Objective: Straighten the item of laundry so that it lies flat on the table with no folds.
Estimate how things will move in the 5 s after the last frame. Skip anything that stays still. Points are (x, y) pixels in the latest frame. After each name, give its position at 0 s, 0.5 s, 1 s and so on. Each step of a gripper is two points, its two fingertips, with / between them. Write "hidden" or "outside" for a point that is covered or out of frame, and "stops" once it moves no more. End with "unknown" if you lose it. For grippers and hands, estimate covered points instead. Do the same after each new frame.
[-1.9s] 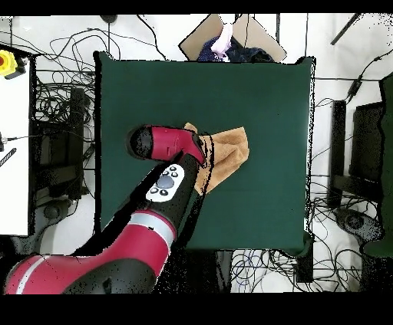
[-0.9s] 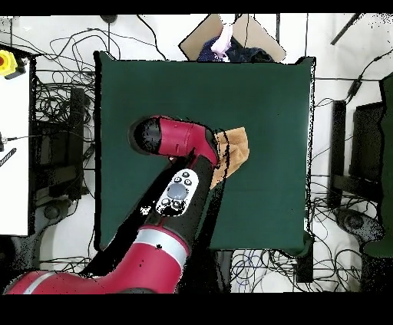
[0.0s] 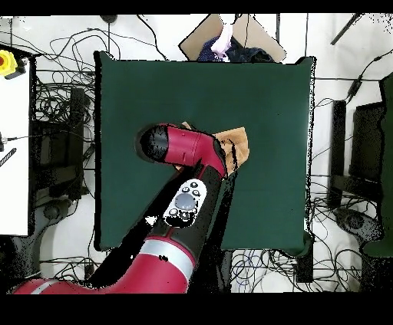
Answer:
gripper: (188, 134)/(199, 135) (187, 140)/(198, 141) (188, 142)/(199, 143) (187, 144)/(198, 145) (185, 152)/(196, 153) (183, 161)/(193, 163) (177, 167)/(187, 168) (173, 166)/(183, 167) stops

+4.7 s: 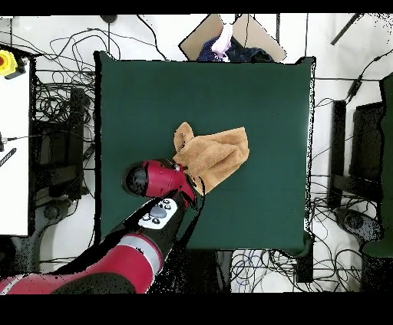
gripper: (172, 167)/(182, 168) (172, 163)/(182, 164) (174, 160)/(184, 161) (180, 161)/(191, 162) (181, 161)/(191, 163) (184, 160)/(194, 162) (185, 160)/(195, 161) (189, 160)/(191, 161) (190, 160)/(190, 160) (188, 159)/(191, 160) (185, 158)/(194, 160)

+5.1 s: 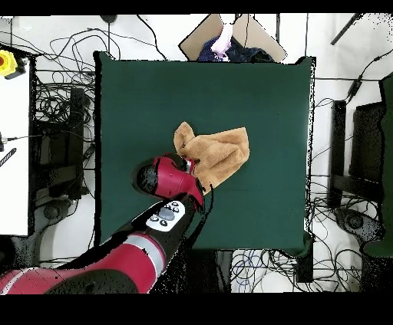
tan towel: (211, 156) (212, 155) (212, 155) (212, 155) (212, 155) (212, 155) (212, 155) (209, 155) (200, 160) (193, 164) (188, 165)
gripper: (185, 158)/(194, 160) (186, 156)/(196, 158) (186, 156)/(196, 158) (190, 156)/(190, 156) (190, 156)/(190, 156) (189, 157)/(189, 157) (189, 154)/(189, 154) (185, 155)/(185, 155) (173, 166)/(173, 166) (166, 174)/(166, 174) (165, 172)/(165, 172)

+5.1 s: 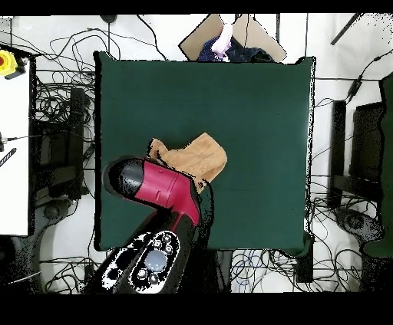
tan towel: (187, 165) (183, 166) (173, 168) (162, 169) (154, 170) (142, 172) (143, 167) (158, 159) (161, 161) (161, 160) (173, 161)
gripper: (164, 172)/(164, 172) (163, 173)/(163, 173) (149, 181)/(149, 181) (146, 180)/(146, 180) (139, 181)/(139, 181) (127, 185)/(127, 185) (126, 178)/(126, 178) (150, 170)/(150, 170) (145, 175)/(145, 175) (153, 173)/(153, 173) (182, 173)/(182, 173)

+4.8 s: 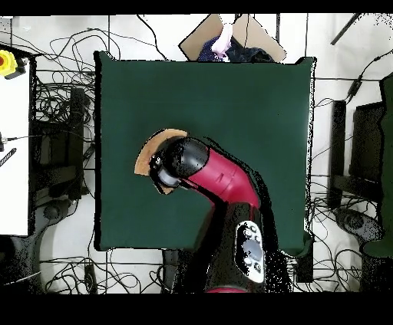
tan towel: (168, 158) (181, 164) (191, 172) (194, 176) (202, 179) (217, 177) (224, 178) (222, 178) (225, 177) stops
gripper: (168, 172)/(168, 172) (200, 175)/(200, 175) (219, 184)/(219, 184) (218, 186)/(218, 186) (226, 186)/(226, 186) (243, 183)/(243, 183) (247, 185)/(255, 189) (246, 185)/(256, 190) (251, 174)/(262, 178) (241, 165)/(254, 169) (221, 168)/(234, 171)

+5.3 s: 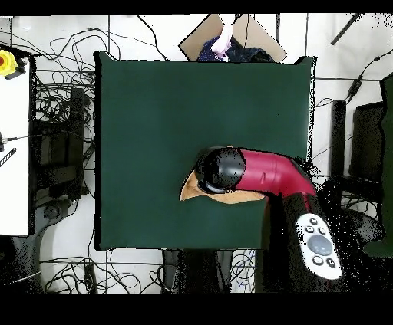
gripper: (210, 168)/(222, 170) (195, 169)/(207, 173) (198, 173)/(209, 177) (197, 181)/(207, 185) (188, 185)/(198, 190) (188, 182)/(197, 188) (182, 179)/(192, 184) (178, 181)/(188, 186) (182, 181)/(192, 187) (193, 177)/(202, 182) (195, 185)/(204, 191)

